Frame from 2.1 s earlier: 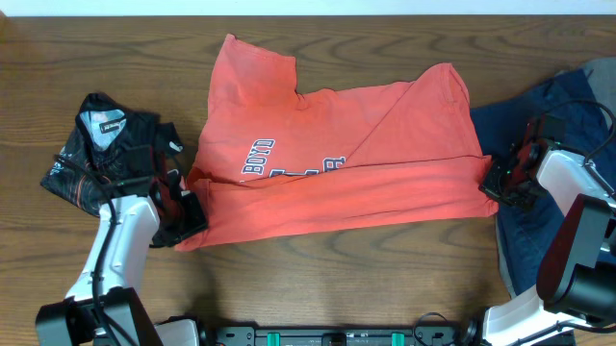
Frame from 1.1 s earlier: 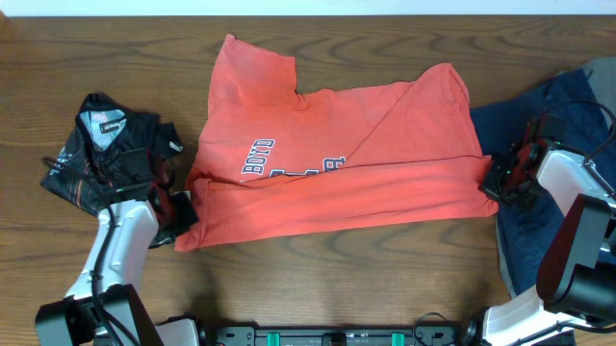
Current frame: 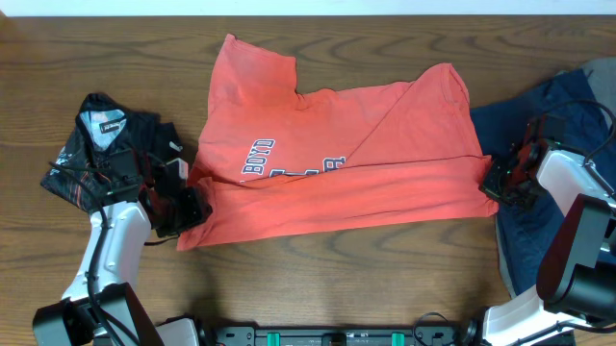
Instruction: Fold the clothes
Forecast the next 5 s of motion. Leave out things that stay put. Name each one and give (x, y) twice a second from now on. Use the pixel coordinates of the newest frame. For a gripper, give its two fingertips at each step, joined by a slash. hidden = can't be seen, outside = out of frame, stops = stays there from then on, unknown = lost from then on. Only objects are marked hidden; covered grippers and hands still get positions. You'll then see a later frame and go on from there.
robot's left gripper: (205, 213)/(211, 211) (205, 224)/(217, 218) (195, 221)/(195, 220) (167, 246)/(167, 245) (177, 197)/(178, 197) (212, 196)/(213, 195) (211, 216)/(212, 216) (196, 246)/(197, 245) (165, 169)/(199, 156) (178, 87)/(216, 79) (200, 90)/(232, 86)
robot's right gripper: (491, 196)/(491, 196) (491, 196)/(491, 196) (491, 196)/(491, 196) (491, 197)/(491, 197) (489, 215)/(489, 215) (493, 162)/(511, 172) (463, 192)/(475, 197) (465, 227)/(482, 235) (461, 162)/(494, 176) (443, 147)/(476, 156) (441, 146)/(472, 154)

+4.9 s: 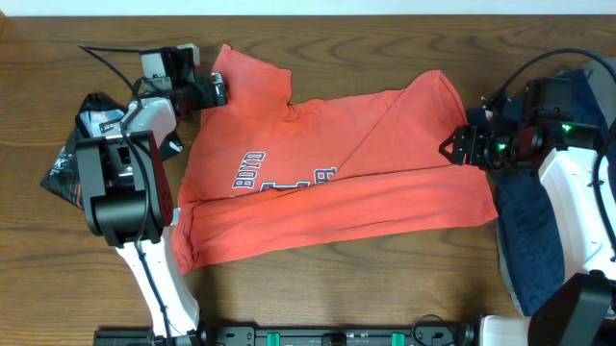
robot's left gripper: (195, 90)/(228, 85) (229, 93)/(235, 92) (222, 91)/(227, 90) (221, 97)/(227, 96) (222, 101)/(227, 99) (222, 104)/(224, 103) (207, 92)/(210, 91) (203, 90)/(222, 84) (228, 91)/(242, 88) (229, 88)/(230, 88) (229, 93)/(230, 93)
robot's right gripper: (441, 148)/(472, 155) (444, 146)/(470, 152) (449, 139)/(477, 146) (422, 68)/(449, 75) (427, 74)/(438, 78) (434, 83)/(434, 83) (466, 71)/(471, 73) (449, 68)/(470, 77) (441, 76)/(463, 85) (444, 67)/(462, 75) (435, 72)/(451, 78)

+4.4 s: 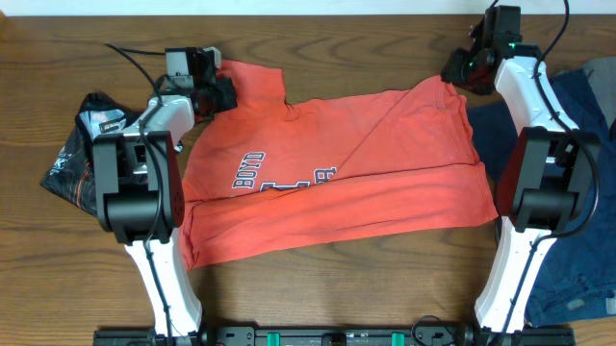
red T-shirt: (328, 165) (328, 166) (328, 167) (328, 167) (328, 168) (328, 168) (329, 169) (330, 170) (329, 199) (333, 207) (333, 207)
robot's left gripper: (232, 92)/(232, 92) (229, 91)/(229, 91) (229, 94)/(230, 93) (229, 94)/(230, 94) (229, 94)/(230, 94) (229, 94)/(230, 94) (228, 98)/(229, 98) (216, 101)/(217, 101) (215, 171)/(216, 171) (212, 213)/(213, 213) (197, 241)/(223, 233)
robot's right gripper: (443, 71)/(462, 78) (437, 69)/(454, 75) (435, 74)/(448, 78) (435, 70)/(448, 75) (431, 71)/(442, 75) (433, 78)/(438, 80) (437, 81)/(437, 81) (463, 81)/(463, 81) (488, 151)/(488, 151) (501, 185)/(501, 185) (485, 200)/(508, 203)

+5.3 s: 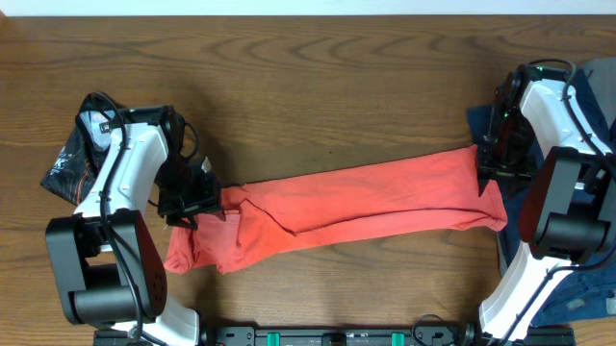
red T-shirt: (333, 207) (334, 206) (335, 206) (336, 206) (336, 205) (337, 205) (338, 205) (339, 205) (339, 205) (306, 191) (302, 192)
robot's left gripper: (199, 227)/(224, 219) (202, 226)/(227, 219) (227, 220)/(248, 217) (243, 179)/(245, 179) (258, 201)/(260, 201) (294, 208)/(295, 208) (302, 207)/(314, 213) (253, 216)/(274, 217) (217, 225)/(242, 219) (177, 204)/(207, 190) (174, 189)/(215, 173)
robot's right gripper: (480, 194)/(502, 197) (477, 191)/(497, 195) (476, 190)/(497, 194) (476, 190)/(496, 194) (476, 190)/(496, 195) (476, 191)/(496, 195) (476, 191)/(496, 195) (474, 191)/(495, 195) (473, 190)/(494, 194) (466, 185)/(489, 190) (431, 184)/(459, 190)

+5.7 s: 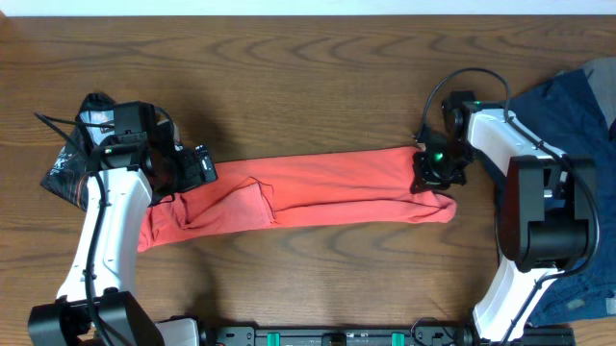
red T-shirt: (296, 192) (323, 189) (315, 192) (301, 195) stops
robot's left gripper: (171, 188)/(213, 171) (172, 190)/(214, 173) (172, 195)/(215, 178) (172, 196)/(215, 178) (172, 196)/(215, 178) (173, 197)/(215, 179) (173, 197)/(215, 179) (173, 197)/(215, 179) (173, 197)/(215, 180) (173, 199)/(215, 181) (179, 205)/(220, 190)
robot's right gripper: (418, 191)/(418, 191) (470, 171)/(470, 171) (397, 180)/(402, 179) (341, 183)/(358, 180) (341, 182)/(365, 176) (354, 163)/(383, 159) (354, 169)/(355, 169) (322, 174)/(332, 172) (359, 164)/(373, 161) (319, 199)/(333, 193) (331, 197)/(347, 191)

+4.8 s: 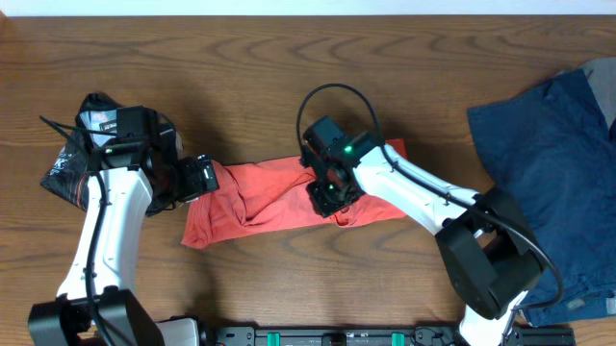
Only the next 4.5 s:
robot's left gripper: (173, 200)/(216, 183) (190, 212)/(229, 199) (219, 208)/(223, 207) (173, 191)/(174, 190) (241, 163)/(242, 163) (305, 172)/(308, 172) (307, 166)/(344, 164) (237, 132)/(272, 123) (241, 175)/(275, 166) (241, 214)/(274, 206)
robot's right gripper: (317, 210)/(331, 203) (351, 176)/(369, 171) (371, 171)/(388, 168) (425, 164)/(444, 164) (444, 164)/(464, 165) (444, 165)/(464, 166) (425, 163)/(444, 163) (320, 167)/(330, 159) (295, 218)/(302, 213) (340, 188)/(352, 182)

